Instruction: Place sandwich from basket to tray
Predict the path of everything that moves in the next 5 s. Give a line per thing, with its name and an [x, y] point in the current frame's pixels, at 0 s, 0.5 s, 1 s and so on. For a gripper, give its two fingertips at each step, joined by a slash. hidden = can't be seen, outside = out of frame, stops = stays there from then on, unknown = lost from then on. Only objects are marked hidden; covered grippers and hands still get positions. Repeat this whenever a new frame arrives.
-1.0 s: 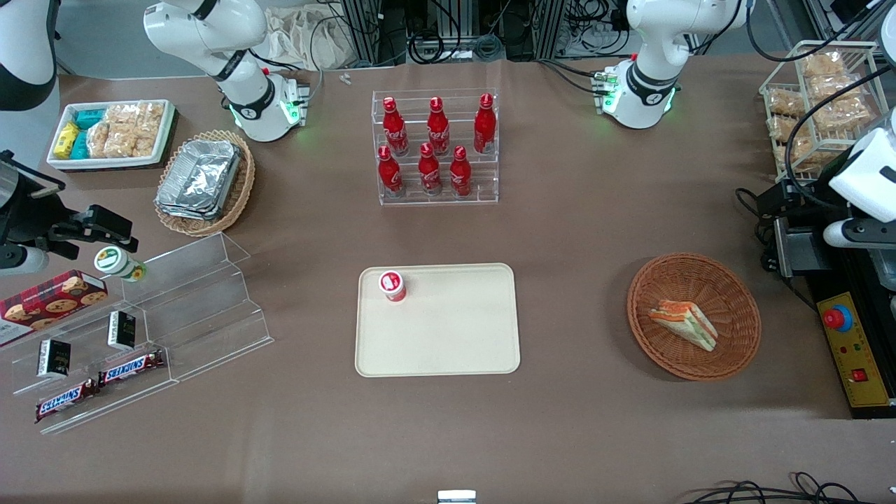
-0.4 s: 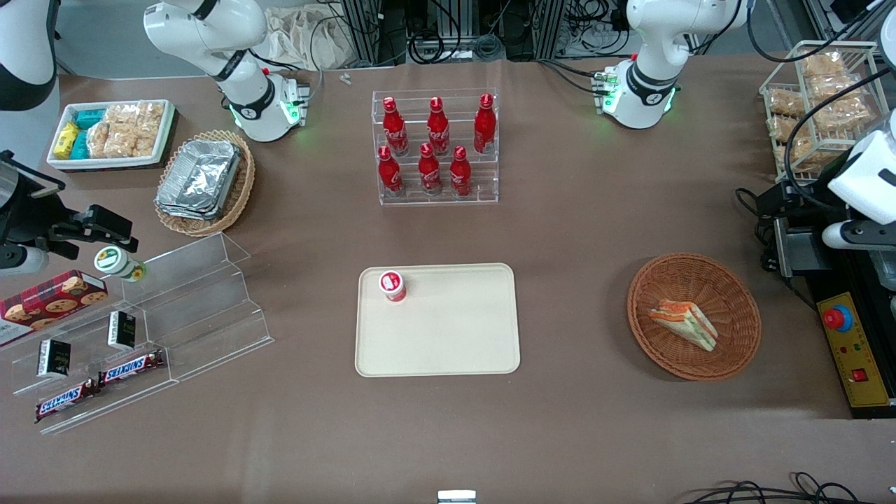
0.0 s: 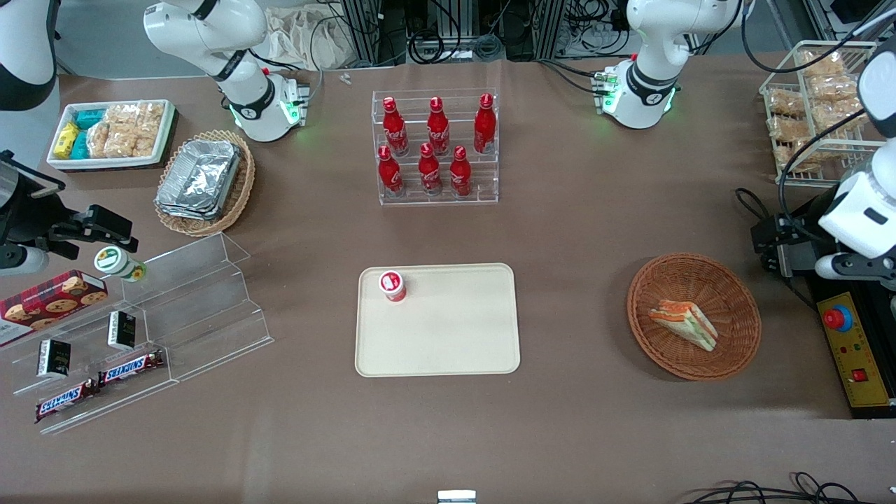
wrapped triangular sandwich: [685, 323] [685, 323] [685, 323] [685, 323] [685, 323] [696, 306] [719, 271] [702, 250] [640, 246] [549, 284] [504, 315]
gripper: [754, 250]/[811, 250] [725, 281]/[773, 275] [708, 315]/[744, 293] [690, 328]/[715, 298] [682, 336]/[702, 306] [686, 328]/[695, 315] [728, 287]/[734, 279] [724, 240]/[732, 236] [637, 225]/[646, 224] [539, 268]/[546, 269] [499, 303]/[506, 304]

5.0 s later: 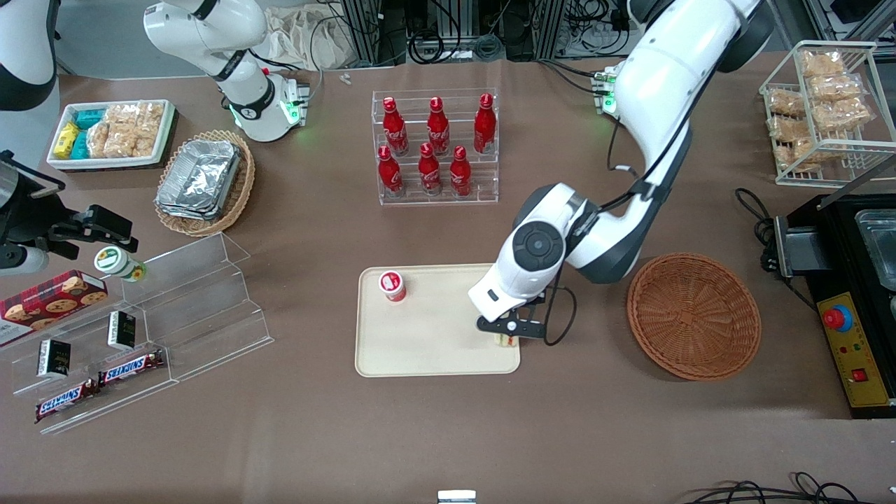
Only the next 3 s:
gripper: [501, 302]/[508, 303] [490, 301]/[497, 302] [485, 293]/[519, 298] [559, 257]/[607, 263] [660, 245]/[717, 251] [751, 231]/[814, 232] [765, 230]/[828, 229]

